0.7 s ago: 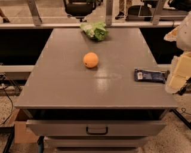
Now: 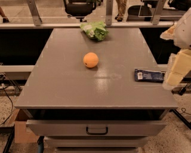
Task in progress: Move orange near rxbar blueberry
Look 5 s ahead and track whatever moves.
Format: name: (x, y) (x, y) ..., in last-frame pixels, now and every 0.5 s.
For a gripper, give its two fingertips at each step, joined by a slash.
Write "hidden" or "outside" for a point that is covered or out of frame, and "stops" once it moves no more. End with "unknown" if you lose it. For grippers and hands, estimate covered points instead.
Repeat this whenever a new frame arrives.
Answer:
orange: (91, 60) (91, 60) (91, 60) (91, 60) (91, 60) (91, 60) (91, 60) (91, 60) (91, 60) (91, 60) (96, 54)
robot gripper: (167, 87)/(161, 36) (153, 75)/(151, 30) (139, 63)/(142, 24) (128, 59)/(136, 22) (124, 59)/(135, 23) (115, 58)/(125, 27) (108, 62)/(113, 33) (103, 66)/(103, 38) (97, 68)/(95, 42) (91, 68)/(88, 48) (93, 62)/(92, 47)

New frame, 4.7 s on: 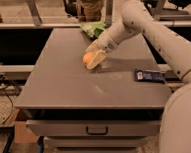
orange: (90, 59) (98, 52) (106, 44) (115, 39) (128, 39) (135, 46) (138, 53) (135, 56) (132, 59) stops
robot gripper: (89, 67)/(87, 51) (95, 59)/(95, 44) (102, 52)/(103, 37) (110, 47)/(112, 33) (122, 47)/(125, 34) (129, 53)/(132, 40) (132, 60)/(135, 48) (129, 63)/(132, 51) (126, 66)/(129, 54) (126, 67)/(130, 53) (125, 69)/(135, 49)

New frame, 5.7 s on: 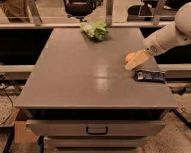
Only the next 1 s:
robot gripper: (127, 68)/(143, 40) (134, 58)/(156, 30) (138, 49)/(168, 20)

